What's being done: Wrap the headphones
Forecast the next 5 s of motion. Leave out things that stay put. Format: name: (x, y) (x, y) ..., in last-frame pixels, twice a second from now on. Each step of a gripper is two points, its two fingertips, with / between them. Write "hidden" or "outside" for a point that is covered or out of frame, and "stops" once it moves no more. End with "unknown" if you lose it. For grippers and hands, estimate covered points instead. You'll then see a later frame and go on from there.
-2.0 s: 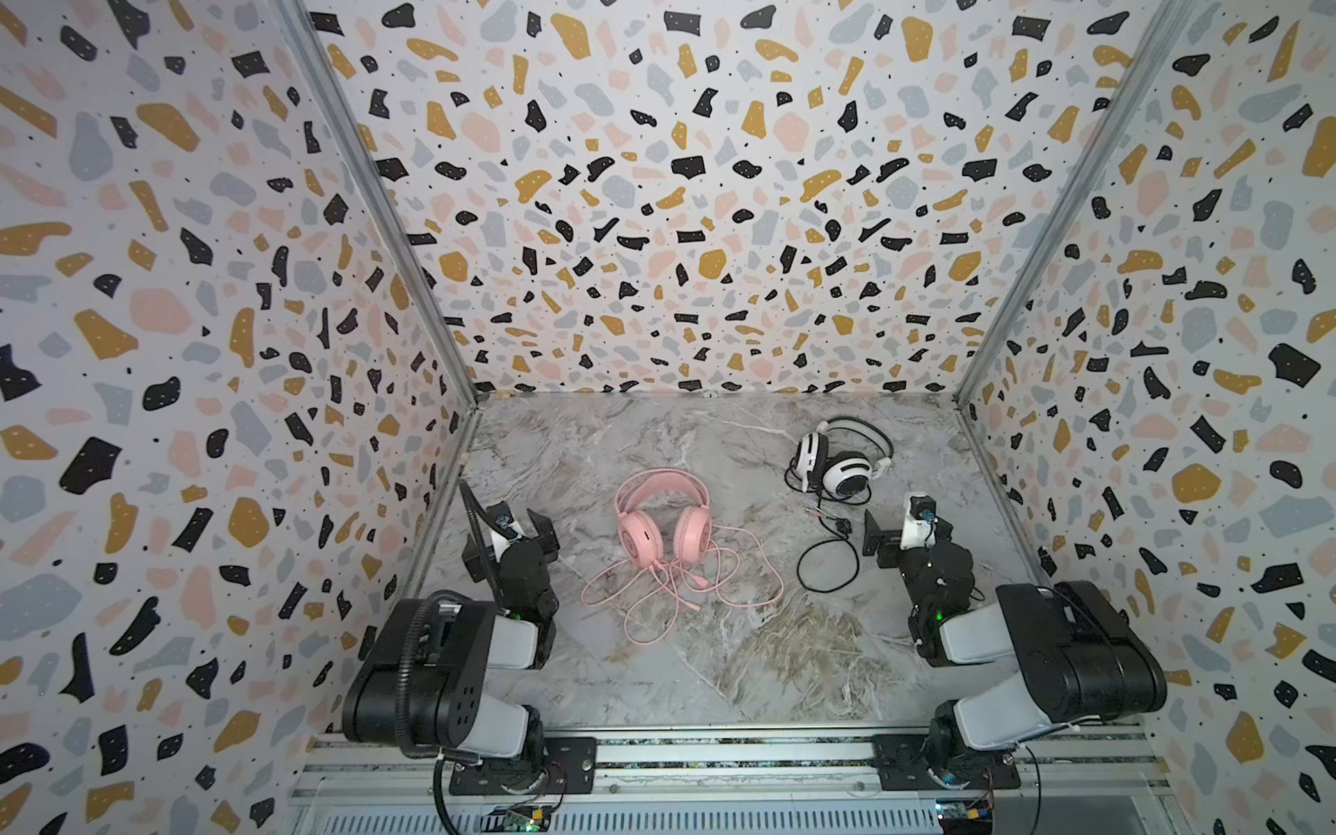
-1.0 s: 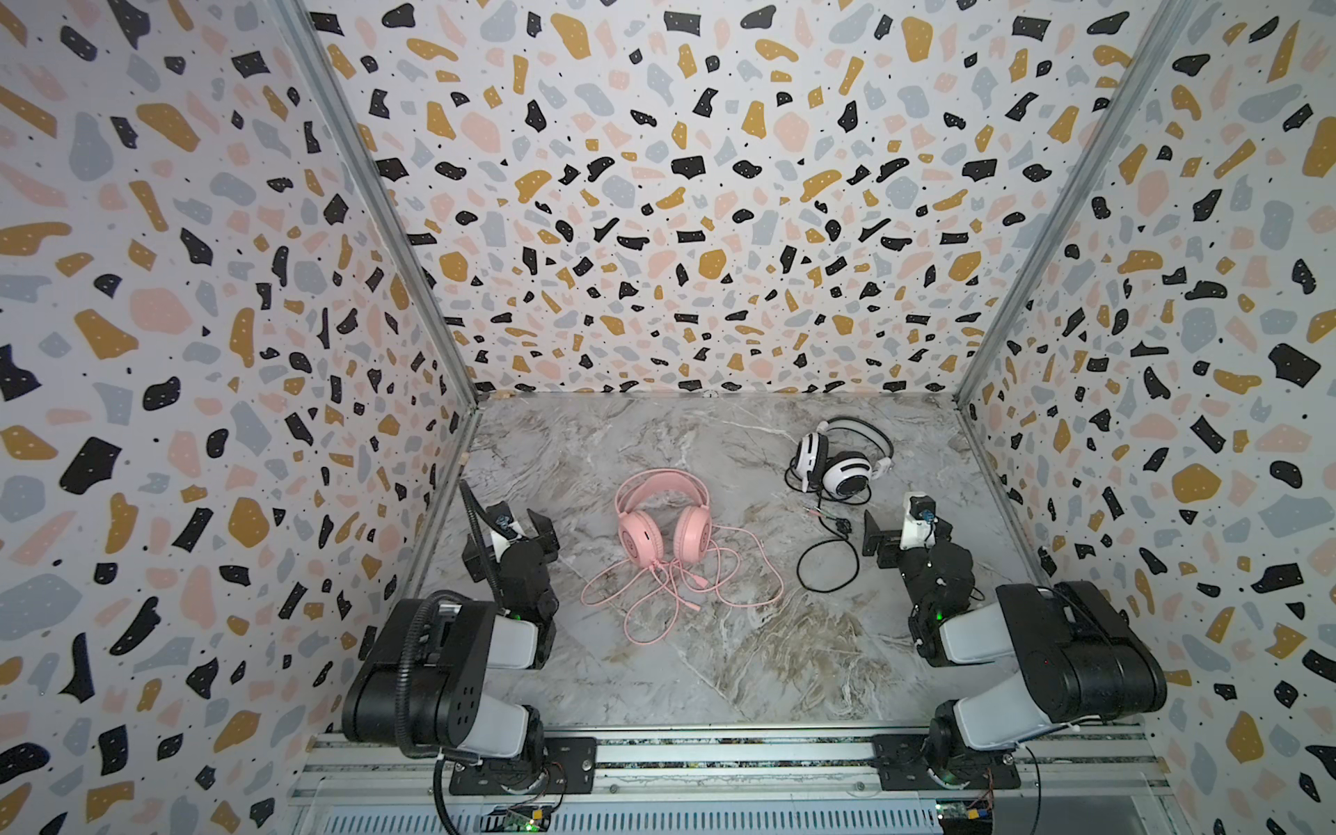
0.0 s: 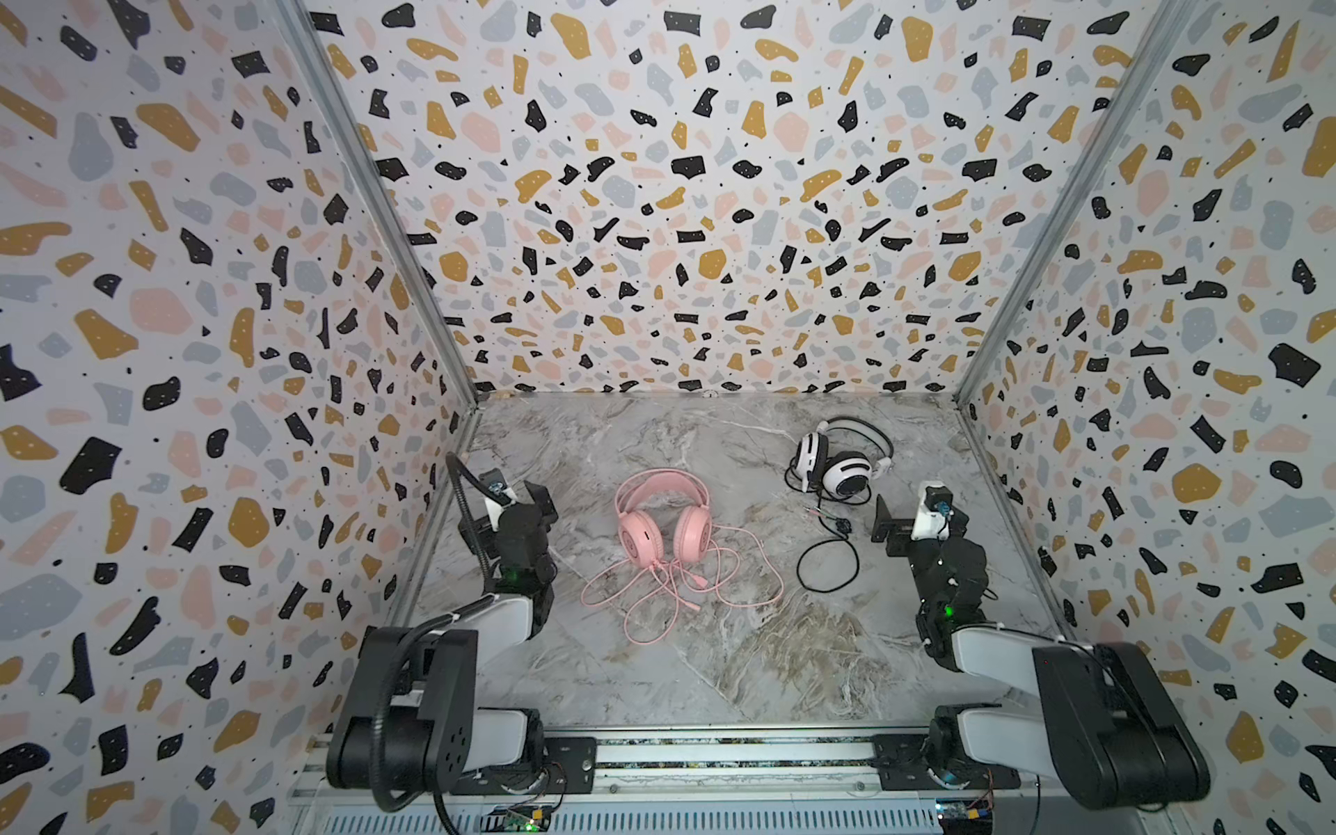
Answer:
pink headphones with cable: (666, 534) (666, 534) (666, 534) (666, 534) (666, 534) (667, 534) (669, 528) (670, 513) (668, 514) (673, 510) (683, 509)
robot's left gripper: (471, 513)/(525, 490) (526, 450)/(577, 436) (581, 503)/(624, 497) (611, 483)/(654, 484) (630, 491)/(669, 496) (640, 494)/(658, 497) (616, 469)/(626, 468) (617, 453)/(627, 453) (622, 464)/(631, 463) (626, 468)/(641, 467) (610, 459)/(647, 461)
robot's right gripper: (879, 501)/(933, 500) (838, 467)/(878, 469) (768, 526)/(804, 518) (734, 531)/(769, 519) (730, 541)/(764, 526) (731, 542)/(765, 527) (729, 540)/(763, 526) (712, 503)/(745, 486) (675, 503)/(706, 487) (694, 489)/(705, 485) (703, 483)/(714, 476)

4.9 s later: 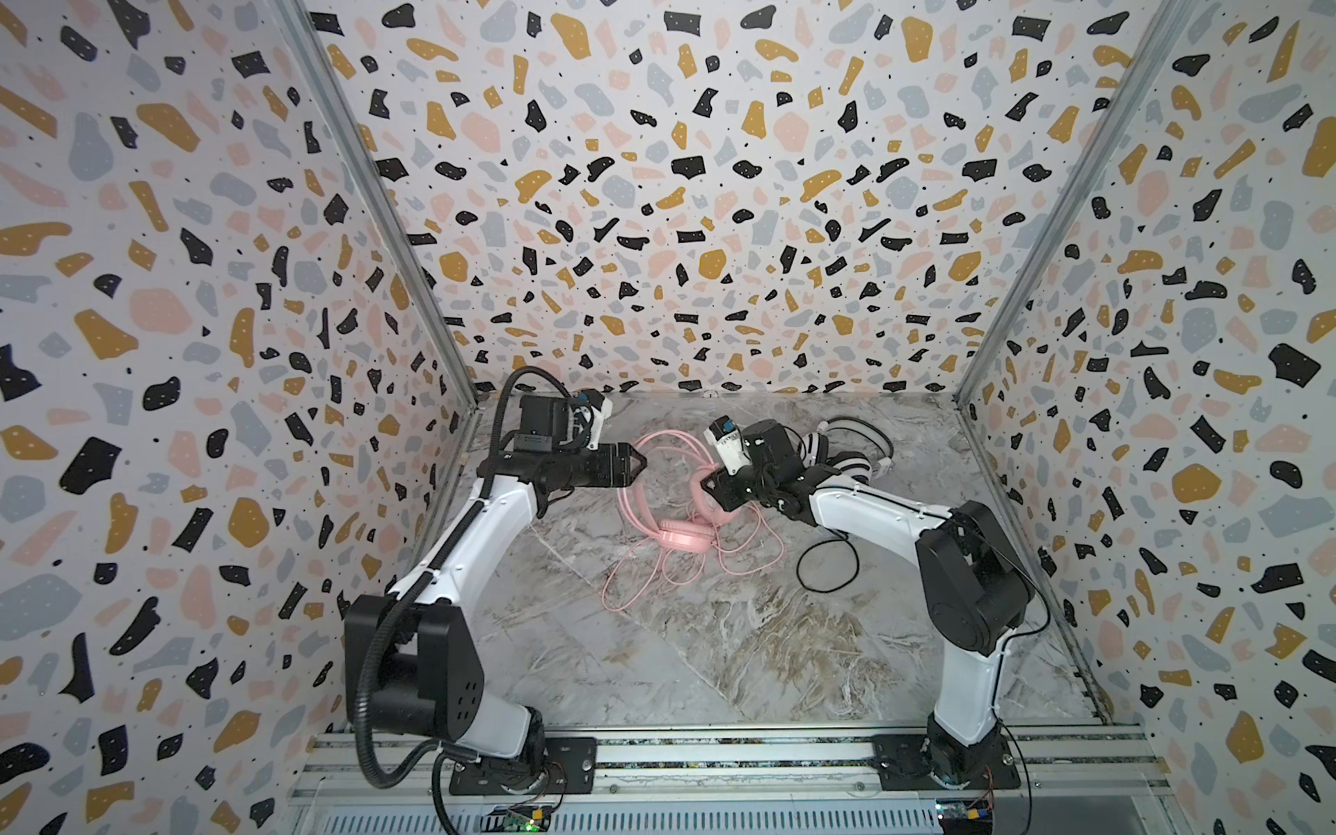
pink headphones with cable: (681, 507) (693, 518) (683, 520) (695, 516) (678, 497) (664, 382) (673, 407) (670, 426) (638, 418) (596, 386) (591, 376)
robot's left gripper: (613, 463)/(645, 463) (627, 465)/(674, 474) (623, 474)/(653, 480) (634, 480)/(639, 481) (618, 475)/(621, 475) (599, 381)/(601, 381) (611, 402)/(613, 401) (613, 424)/(615, 424) (562, 416)/(564, 415) (534, 405)/(536, 403) (527, 392)/(530, 390)
robot's right gripper: (699, 485)/(710, 479) (711, 485)/(723, 476) (703, 485)/(716, 475) (705, 484)/(718, 475) (709, 480)/(742, 458) (752, 484)/(783, 473) (748, 471)/(771, 463) (844, 419)/(860, 421) (777, 455)/(792, 462) (762, 468)/(753, 489) (744, 475)/(769, 483)

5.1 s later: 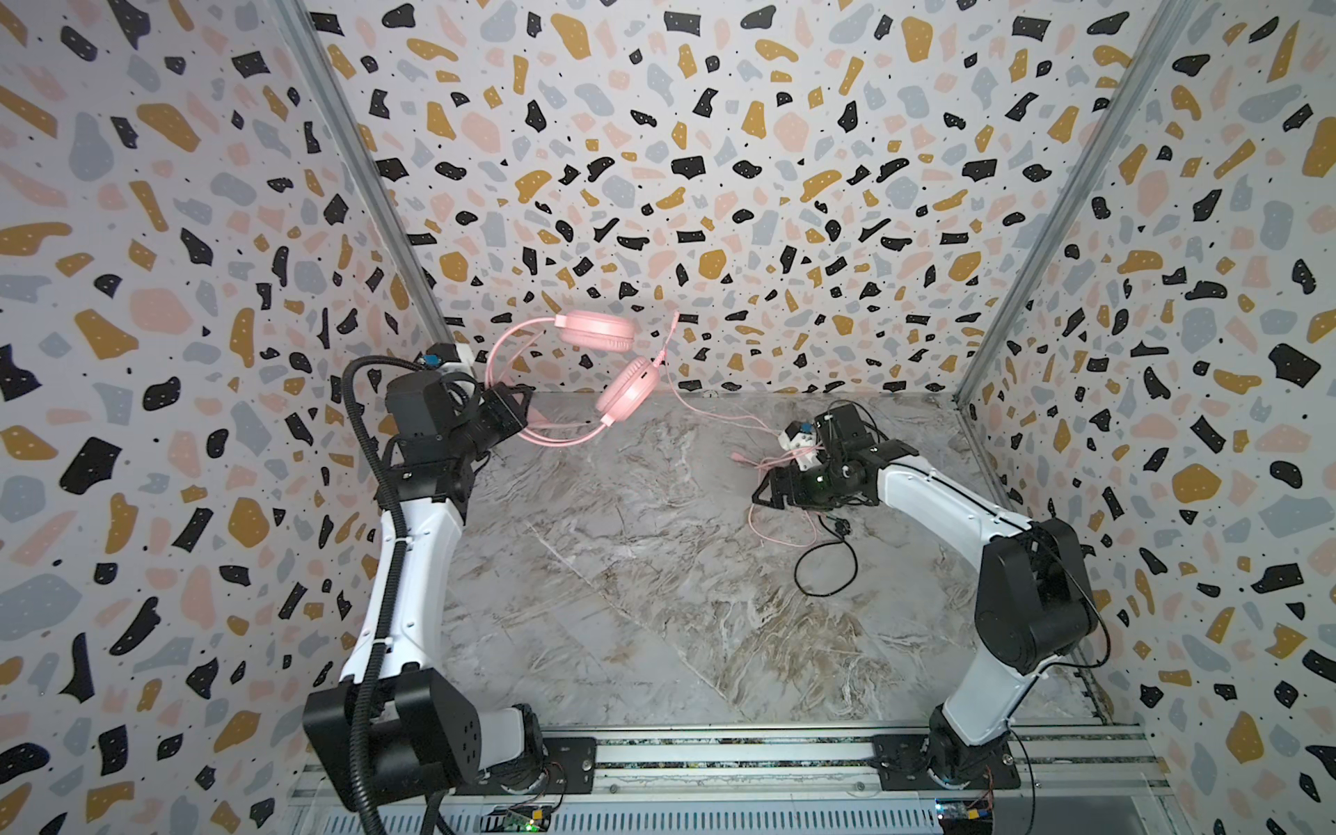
pink headphones with cable: (591, 374) (578, 366) (564, 358) (551, 351) (543, 336) (540, 301) (529, 262) (527, 263) (532, 284) (603, 345) (674, 428)
robot's left gripper: (527, 392)/(529, 390) (526, 393)/(528, 392) (529, 401)/(531, 399) (499, 379)/(501, 378) (492, 367)/(494, 365) (488, 333)/(490, 332) (474, 290)/(475, 288) (474, 290)/(476, 288) (482, 312)/(483, 310) (538, 366)/(540, 364) (621, 425)/(624, 424)
robot's right gripper: (750, 495)/(781, 498) (782, 610)/(818, 599) (762, 611)/(798, 592) (781, 638)/(818, 617) (759, 541)/(795, 527) (695, 519)/(724, 512) (670, 511)/(698, 502) (667, 529)/(684, 525) (683, 521)/(684, 521) (703, 546)/(704, 545) (695, 432)/(697, 430)

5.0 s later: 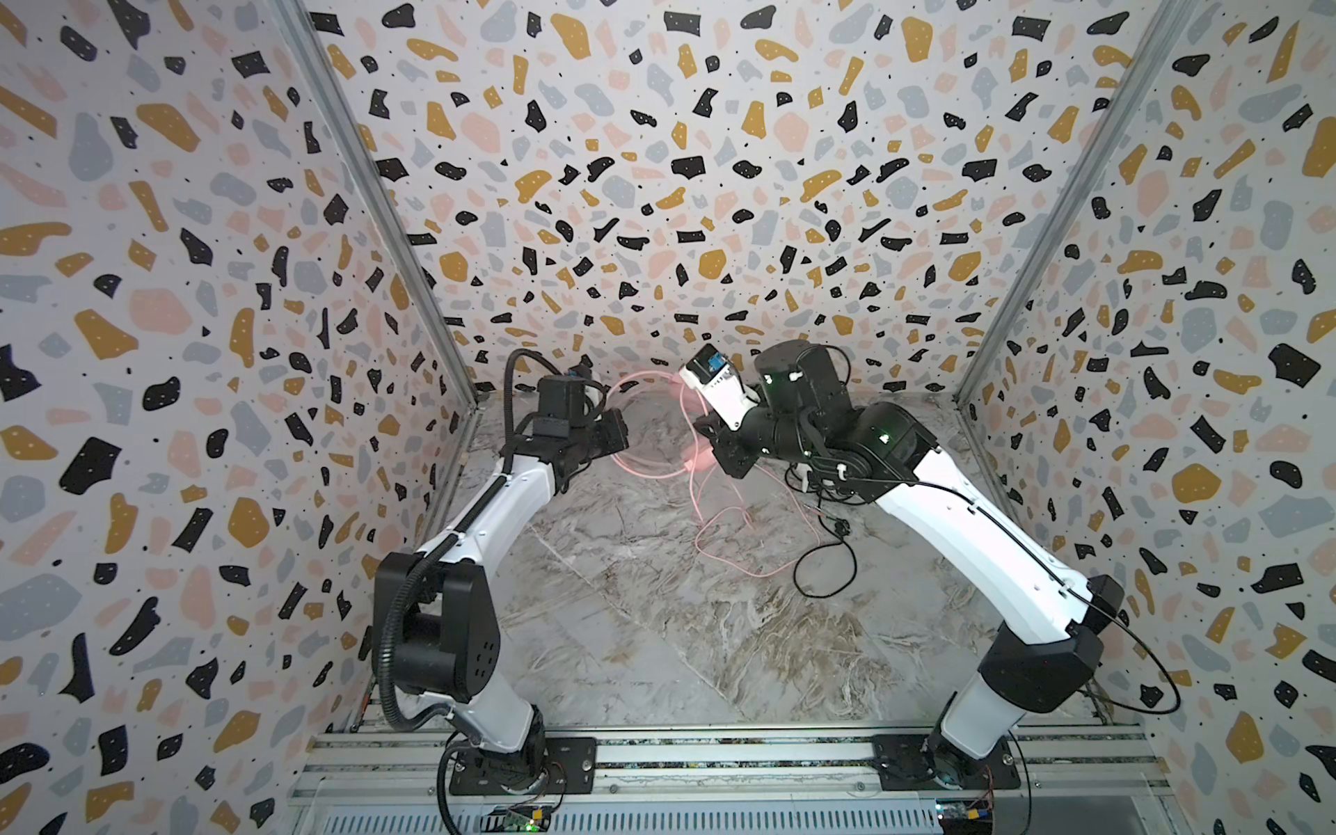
pink headphones with cable: (674, 428) (697, 455) (709, 488) (721, 498) (747, 513) (755, 511) (758, 493) (752, 454) (733, 404) (710, 367) (696, 377)
robot's left gripper: (621, 425)/(624, 424) (636, 445)/(638, 446) (652, 476)/(654, 476) (668, 479)/(670, 479) (701, 489)/(703, 490) (710, 488)/(711, 488) (712, 470)/(713, 470) (709, 441)/(710, 441) (680, 393)/(682, 393) (648, 363)/(650, 362) (628, 376)/(631, 375)
robot's right gripper: (695, 432)/(697, 430) (735, 392)/(737, 391) (757, 366)/(758, 365) (781, 372)/(782, 371) (764, 393)/(765, 392) (791, 402)/(792, 402) (820, 424)/(821, 424) (808, 460)/(809, 460) (769, 479)/(769, 479) (735, 485)/(736, 485) (724, 489)/(725, 488)

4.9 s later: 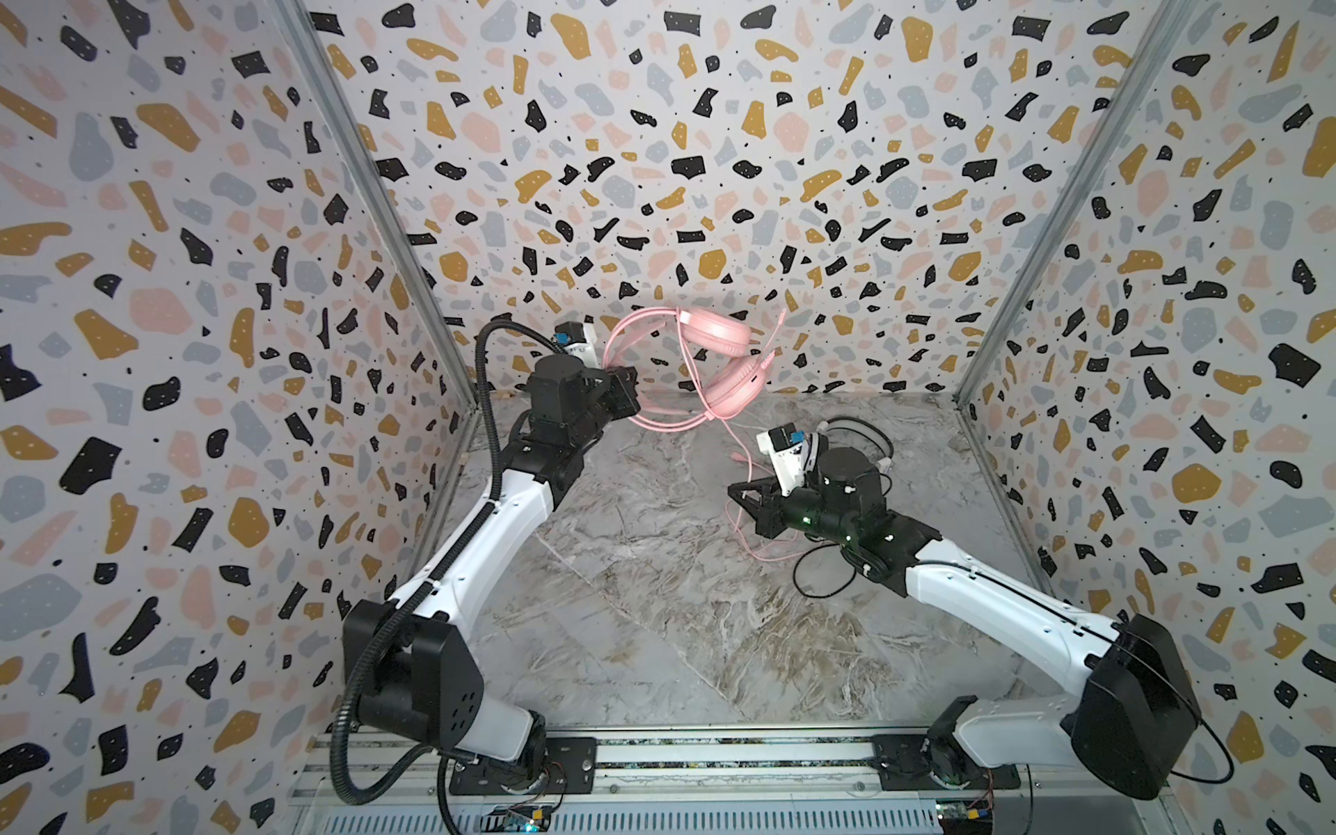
pink headphones with cable: (699, 369) (683, 407) (676, 432) (678, 442) (687, 469) (687, 482) (677, 443) (664, 378) (667, 376) (662, 369) (630, 338)
robot's left gripper: (631, 369)/(633, 369) (611, 402)/(614, 401) (603, 429)/(606, 429) (613, 430)/(616, 430) (618, 455)/(620, 455) (628, 463)/(631, 464) (602, 449)/(605, 449) (583, 358)/(587, 359) (590, 364)/(593, 365) (584, 356)/(587, 356) (554, 339)/(557, 338)
robot's right gripper: (729, 491)/(730, 491) (728, 470)/(729, 469) (739, 456)/(741, 454) (725, 431)/(730, 425) (724, 374)/(739, 360) (745, 360)/(761, 347) (803, 464)/(825, 456) (746, 531)/(770, 516) (712, 547)/(733, 524) (694, 550)/(702, 538) (709, 567)/(710, 566)

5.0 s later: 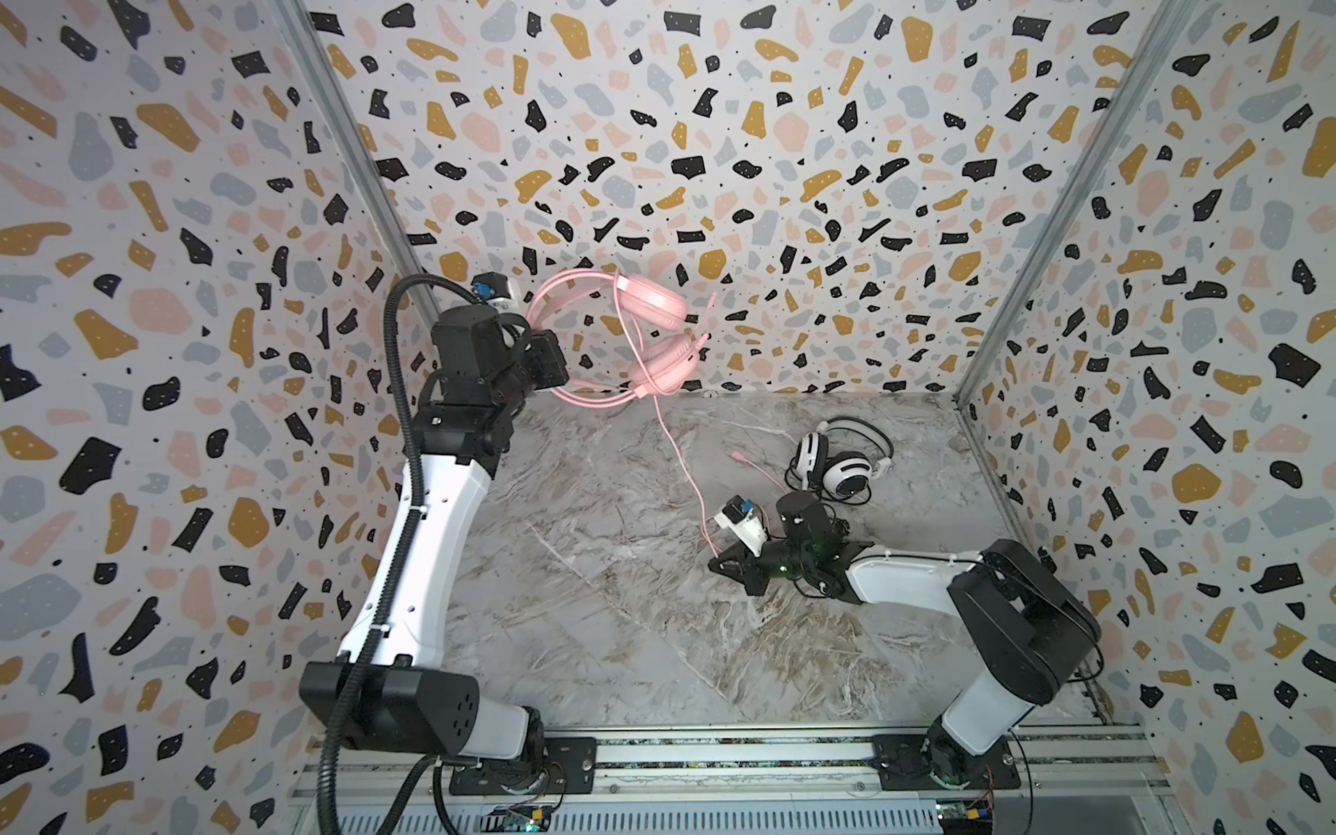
pink headphones with cable: (630, 338) (599, 324) (602, 350) (634, 419) (687, 468) (722, 497) (735, 488) (743, 470) (748, 441) (752, 400) (745, 361)
robot's left gripper: (554, 339)/(557, 338) (521, 333)/(524, 332) (523, 352)/(526, 351) (562, 418)/(565, 418) (626, 448)/(629, 449) (678, 476)/(680, 477) (690, 464)/(692, 465) (694, 439)/(696, 440) (696, 422)/(697, 423) (698, 390)/(699, 391) (688, 339)/(689, 340)
robot's right gripper: (709, 567)/(710, 566) (724, 551)/(725, 549) (739, 513)/(740, 512) (736, 434)/(737, 433) (751, 374)/(752, 372) (766, 378)/(767, 377) (764, 399)/(765, 398) (764, 403)/(769, 396) (760, 427)/(766, 417) (749, 440)/(759, 427) (715, 459)/(724, 449)

